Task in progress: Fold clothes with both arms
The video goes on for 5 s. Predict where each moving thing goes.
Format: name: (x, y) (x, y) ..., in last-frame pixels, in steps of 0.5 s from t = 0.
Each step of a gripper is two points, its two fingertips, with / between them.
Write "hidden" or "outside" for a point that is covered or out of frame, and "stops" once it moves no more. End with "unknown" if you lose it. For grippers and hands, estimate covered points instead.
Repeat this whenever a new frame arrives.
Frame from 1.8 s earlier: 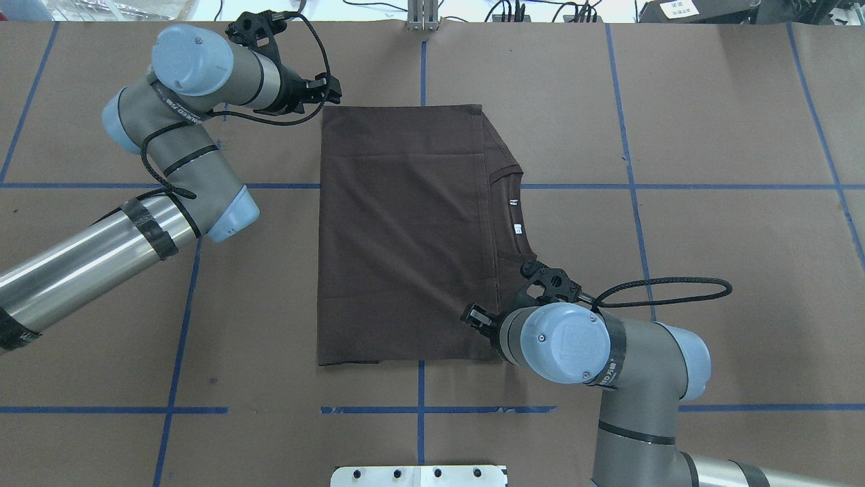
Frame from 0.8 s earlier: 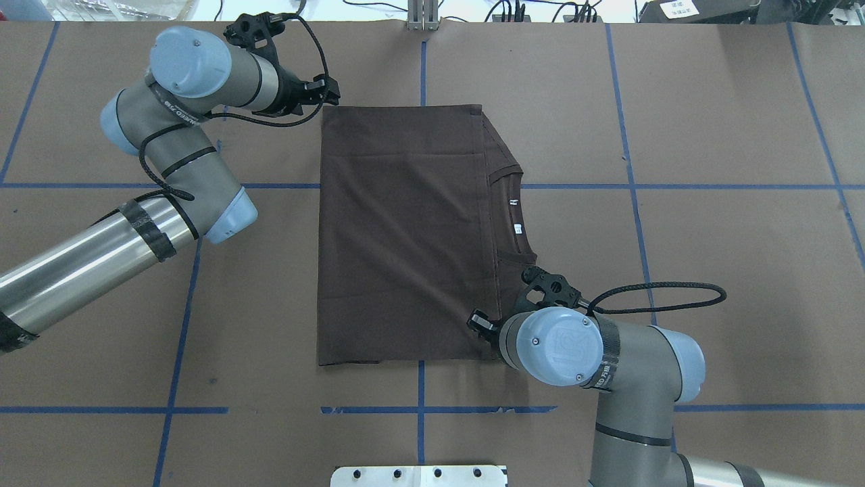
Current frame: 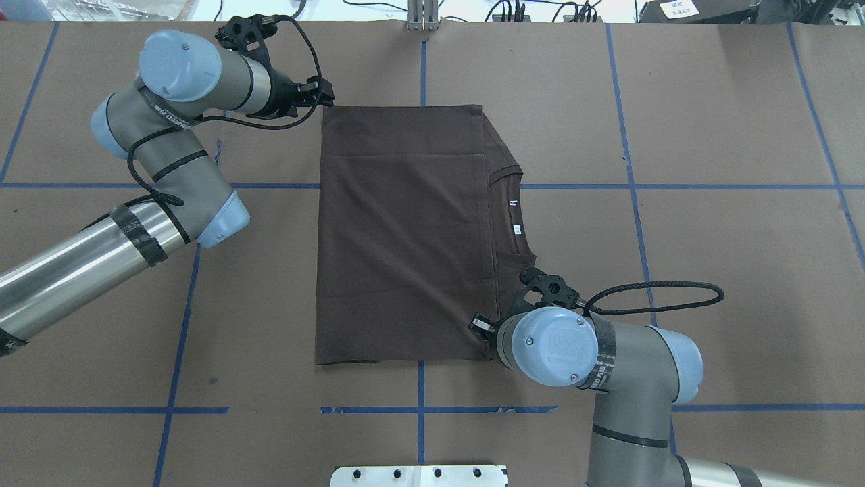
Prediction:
dark brown T-shirt: (420, 235) (420, 237) (421, 240) (424, 244) (424, 245) (424, 245) (426, 269) (428, 275) (431, 251) (431, 236) (428, 225)
robot's left gripper: (297, 111)/(329, 102) (289, 118)/(322, 107) (307, 212)/(338, 193) (315, 347)/(349, 329) (310, 369)/(340, 354) (325, 363)/(329, 361) (328, 369)/(328, 368) (331, 360)/(332, 360) (330, 252)/(331, 252) (331, 203)/(332, 203) (322, 137)/(330, 133)
robot's right gripper: (499, 341)/(499, 341) (496, 338)/(496, 338) (500, 341)/(500, 341) (502, 344)/(502, 344) (501, 344)/(502, 344) (502, 344)/(502, 344) (501, 364)/(502, 365) (513, 345)/(514, 346) (511, 267)/(512, 267) (505, 214)/(506, 215) (486, 141)/(495, 146)

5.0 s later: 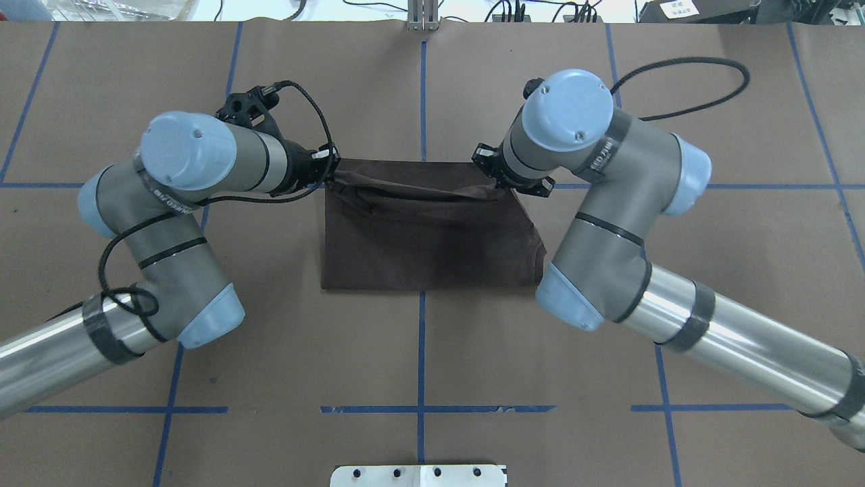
robot's left gripper: (324, 144)/(330, 141) (296, 103)/(317, 93) (191, 97)/(214, 96) outside/(10, 73) outside outside outside outside outside stops
robot's right gripper: (488, 150)/(494, 153) (497, 81)/(534, 101) (591, 79)/(635, 96) (751, 72)/(798, 80) (842, 74)/outside outside outside outside outside outside outside

